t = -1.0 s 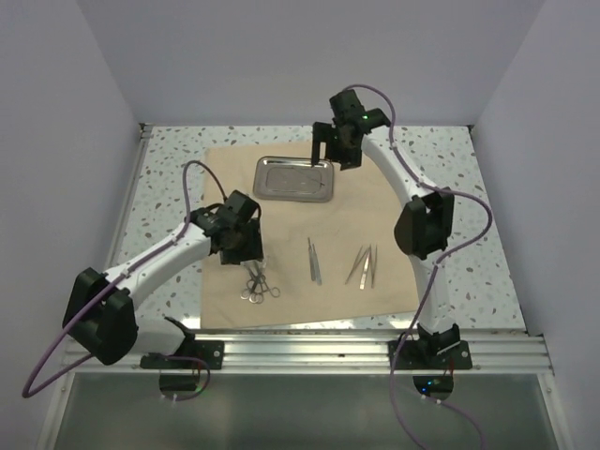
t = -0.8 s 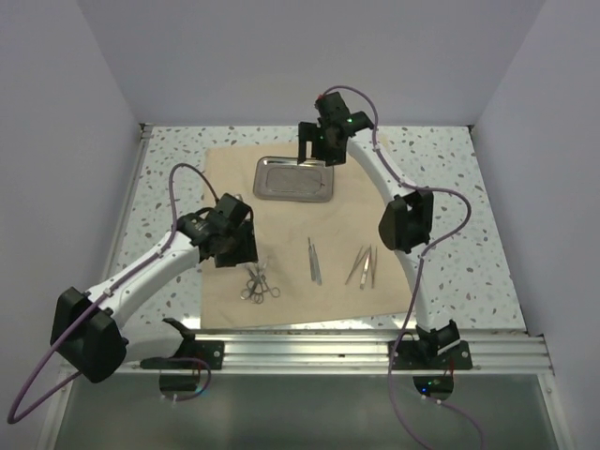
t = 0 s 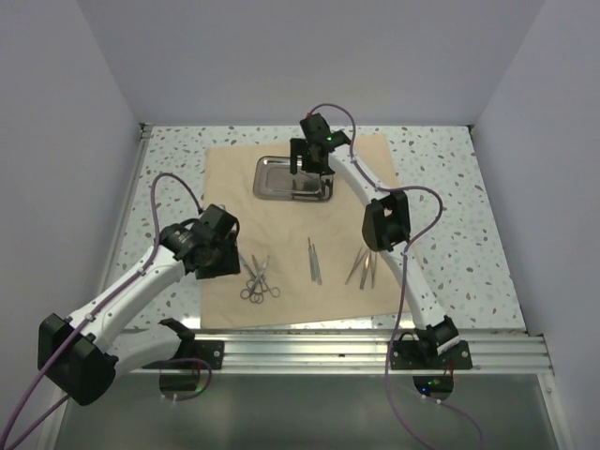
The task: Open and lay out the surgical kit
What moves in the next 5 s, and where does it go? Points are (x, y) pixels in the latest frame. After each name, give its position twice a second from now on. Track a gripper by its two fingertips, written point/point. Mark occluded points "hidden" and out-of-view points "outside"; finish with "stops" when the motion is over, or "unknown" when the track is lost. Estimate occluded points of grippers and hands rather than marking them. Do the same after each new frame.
robot's left gripper: (215, 274)/(236, 271) (205, 271)/(225, 268) (204, 272)/(225, 269) (204, 271)/(224, 268) (204, 272)/(224, 269) (204, 272)/(224, 269) (205, 271)/(224, 269) (211, 269)/(229, 266) (214, 269)/(231, 266) (213, 270)/(230, 267) (208, 271)/(226, 268)
robot's right gripper: (295, 174)/(320, 174) (309, 180)/(320, 180) (308, 204)/(311, 204) (307, 203)/(317, 203) (303, 193)/(316, 193) (314, 193)/(314, 193) (317, 199)/(317, 199) (322, 176)/(323, 176) (313, 190)/(324, 191) (308, 200)/(318, 200) (311, 202)/(313, 202)

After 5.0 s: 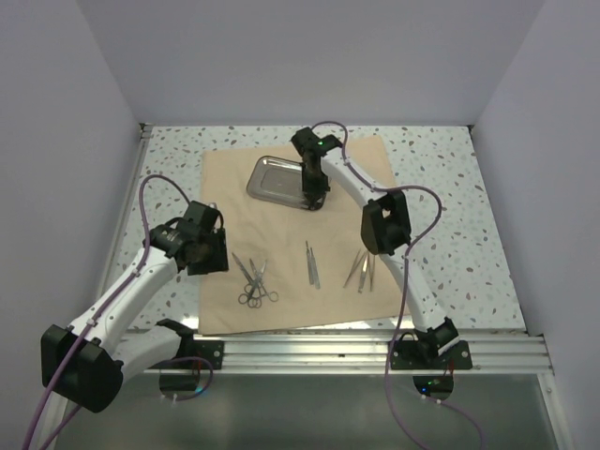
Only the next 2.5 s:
metal scalpel handle: (300, 197) (301, 199) (302, 198) (318, 212) (315, 272) (310, 281)
robot's left gripper: (208, 271)/(226, 268) (208, 270)/(226, 268) (209, 271)/(227, 269) (212, 267)/(229, 265) (225, 234)/(242, 232) (224, 213)/(242, 210)
robot's right gripper: (311, 202)/(313, 202) (307, 203)/(308, 203) (302, 198)/(303, 198) (315, 199)/(316, 199) (314, 272)/(315, 272) (303, 251)/(337, 249)

